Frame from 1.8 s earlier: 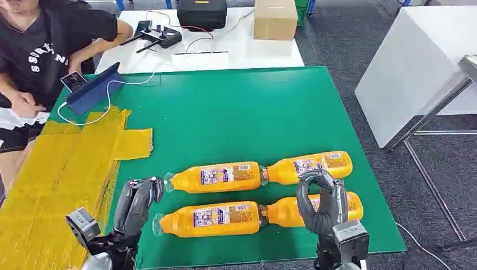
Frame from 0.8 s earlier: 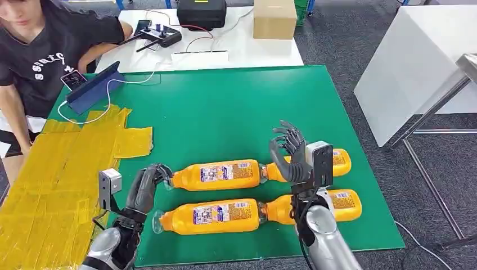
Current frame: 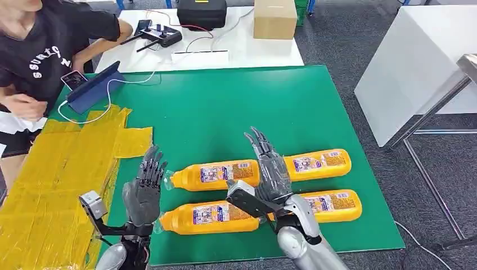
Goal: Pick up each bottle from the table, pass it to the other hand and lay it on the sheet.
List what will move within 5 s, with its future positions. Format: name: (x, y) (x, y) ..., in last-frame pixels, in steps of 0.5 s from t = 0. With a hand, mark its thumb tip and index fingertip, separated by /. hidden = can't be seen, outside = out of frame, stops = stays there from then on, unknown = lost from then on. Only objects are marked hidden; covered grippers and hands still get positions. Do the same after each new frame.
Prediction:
orange detergent bottle: (214, 175) (214, 175) (214, 174) (214, 172) (214, 171) (213, 172) (213, 163) (240, 142) (239, 144) (208, 163) (190, 173)
left robot hand: (128, 185)/(154, 147) (118, 184)/(151, 142) (121, 181)/(155, 138) (125, 177)/(160, 134) (127, 174)/(164, 130) (127, 170)/(165, 127) (131, 175)/(166, 133) (141, 196)/(159, 145) (166, 207)/(166, 154) (197, 208)/(186, 160) (206, 205)/(192, 161)
right robot hand: (240, 183)/(245, 134) (230, 188)/(229, 143) (227, 184)/(225, 144) (224, 180)/(221, 145) (223, 178)/(220, 148) (227, 180)/(224, 153) (232, 176)/(230, 149) (248, 170)/(263, 139) (243, 182)/(266, 144) (220, 205)/(236, 157) (206, 214)/(219, 164)
human hand: (37, 101)/(46, 107) (54, 74)/(65, 78) (55, 74)/(67, 80) (56, 74)/(68, 81) (57, 75)/(69, 83) (58, 76)/(70, 84) (58, 77)/(70, 85) (59, 75)/(68, 84) (65, 73)/(74, 82) (72, 73)/(85, 79) (65, 88)/(76, 96)

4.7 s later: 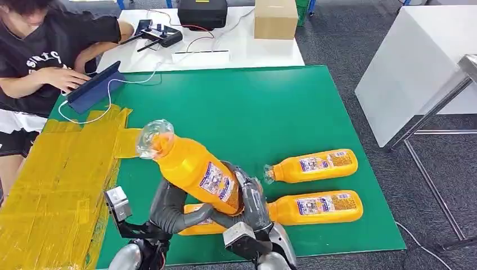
orange detergent bottle: (196, 171) (186, 175) (177, 179) (167, 179) (155, 158) (142, 143) (125, 151) (109, 159) (96, 167) (99, 172) (101, 175)
left robot hand: (210, 208)/(194, 163) (204, 203)/(190, 160) (197, 197)/(186, 158) (189, 189)/(179, 153) (178, 167)/(157, 141) (166, 151)/(139, 132) (150, 158)/(132, 134) (134, 165)/(125, 137) (125, 171)/(123, 139) (141, 171)/(139, 138) (164, 161)/(161, 118)
right robot hand: (210, 214)/(224, 163) (203, 213)/(216, 164) (196, 212)/(208, 166) (192, 213)/(204, 168) (200, 219)/(216, 168) (208, 225)/(224, 170) (214, 230)/(219, 178) (220, 234)/(214, 186) (227, 238)/(212, 193) (236, 237)/(222, 193) (232, 234)/(224, 189)
human hand: (75, 72)/(90, 78) (59, 98)/(67, 108) (44, 125)/(44, 139) (32, 145)/(25, 163) outside outside outside outside outside outside outside

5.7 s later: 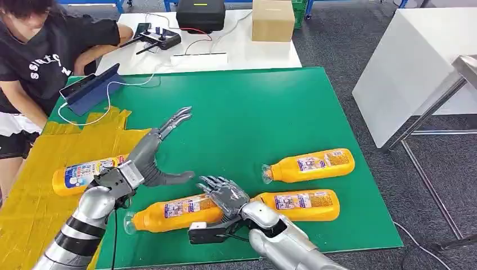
orange detergent bottle: (99, 175) (99, 175) (100, 174) (101, 173) (101, 173) (104, 107) (122, 78) (127, 75) stops
orange detergent bottle: (181, 213) (179, 208) (181, 207) (190, 193) (208, 165) (246, 143) (232, 146) (211, 151) (196, 157) (191, 167) (187, 175)
left robot hand: (194, 175)/(192, 114) (209, 185)/(205, 120) (210, 189)/(205, 124) (206, 198)/(198, 131) (201, 208)/(190, 139) (199, 208)/(187, 136) (176, 185)/(190, 128) (165, 161)/(190, 123) (163, 150)/(190, 123) (169, 155)/(191, 133) (173, 160)/(192, 141)
right robot hand: (206, 226)/(198, 185) (206, 219)/(201, 188) (204, 220)/(200, 187) (207, 213)/(207, 180) (220, 197)/(233, 163) (245, 181)/(269, 153) (237, 185)/(264, 151) (221, 189)/(245, 152) (209, 194)/(229, 156) (204, 202)/(219, 163) (199, 208)/(211, 170)
human hand: outside outside outside (54, 146)/(50, 161) (89, 156)/(83, 178) (90, 99)/(110, 122) (117, 84)/(140, 94) (58, 117)/(64, 126) (9, 142)/(4, 153) outside outside

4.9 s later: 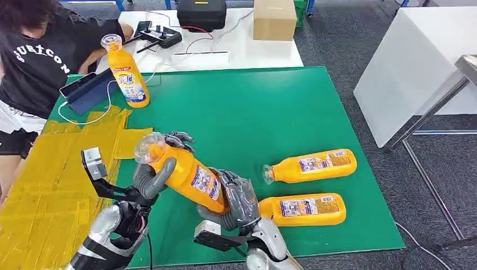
orange detergent bottle: (187, 175) (188, 176) (190, 178) (190, 179) (190, 179) (187, 178) (181, 174) (167, 158) (148, 152) (121, 160) (99, 163)
left robot hand: (173, 160)/(192, 140) (175, 160)/(191, 146) (178, 161)/(190, 151) (179, 162)/(190, 153) (180, 162)/(191, 152) (181, 158)/(188, 150) (180, 154)/(183, 145) (181, 151)/(172, 134) (178, 154)/(167, 130) (164, 160)/(161, 135) (145, 163)/(143, 137)
right robot hand: (199, 208)/(211, 169) (199, 209)/(212, 171) (200, 211)/(212, 173) (200, 212)/(212, 174) (199, 214)/(211, 173) (196, 218)/(207, 168) (194, 220)/(207, 167) (193, 219)/(208, 165) (193, 217)/(210, 160) (193, 215)/(213, 155) (194, 214)/(214, 153)
human hand: outside outside outside outside outside outside outside outside outside (16, 101)/(10, 115) (27, 153)/(17, 173)

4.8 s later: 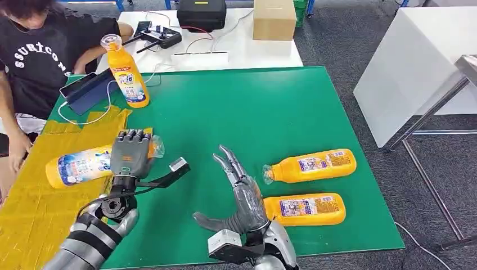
orange detergent bottle: (101, 163) (95, 162) (93, 161) (99, 165) (99, 165) (99, 165) (99, 165) (99, 165) (99, 165) (105, 134) (111, 103)
left robot hand: (151, 160)/(149, 134) (137, 166)/(134, 140) (136, 168)/(125, 137) (157, 160)/(132, 129) (152, 150)/(120, 119) (143, 148)/(104, 115) (146, 160)/(108, 119) (152, 176)/(118, 126) (157, 192)/(128, 133) stops
right robot hand: (194, 215)/(214, 154) (195, 213)/(214, 152) (196, 211)/(215, 151) (197, 212)/(216, 153) (204, 215)/(220, 158) (214, 219)/(224, 164) (240, 229)/(248, 177) (270, 240)/(276, 191) (300, 251)/(304, 204) (302, 240)/(309, 196) (305, 230)/(314, 188)
human hand: (31, 148)/(19, 169) (21, 162)/(13, 181) (17, 168)/(10, 185) (22, 164)/(13, 183) (22, 164)/(12, 183) (22, 164)/(12, 183) (43, 155)/(33, 174) (70, 144)/(59, 164) (97, 133)/(85, 154) (102, 119)/(104, 136) (108, 105)/(124, 118)

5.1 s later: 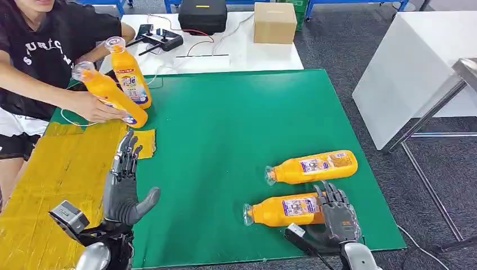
orange detergent bottle: (112, 97) (121, 96) stops
orange detergent bottle: (297, 210) (296, 199) (297, 194) (282, 196) (266, 177) (239, 173) (212, 168) (197, 169) (195, 169) (193, 167) (191, 164)
left robot hand: (157, 189)/(131, 131) (159, 189)/(134, 132) (161, 188)/(136, 132) (162, 188)/(138, 133) (200, 204)/(187, 142) (207, 200)/(202, 143) (213, 196)/(216, 144) (214, 193)/(221, 143) (214, 193)/(220, 143) (212, 187)/(211, 138) (210, 178)/(199, 132)
right robot hand: (306, 228)/(315, 186) (309, 219)/(316, 185) (312, 215)/(318, 184) (298, 220)/(305, 186) (279, 204)/(294, 169) (254, 200)/(266, 163) (229, 196)/(237, 156) (215, 197)/(223, 157) (213, 198)/(222, 158) (210, 197)/(220, 159) (207, 196)/(218, 160)
human hand: (109, 102)/(127, 115) (67, 111)/(78, 122) (30, 145)/(30, 159) (20, 164)/(9, 186) stops

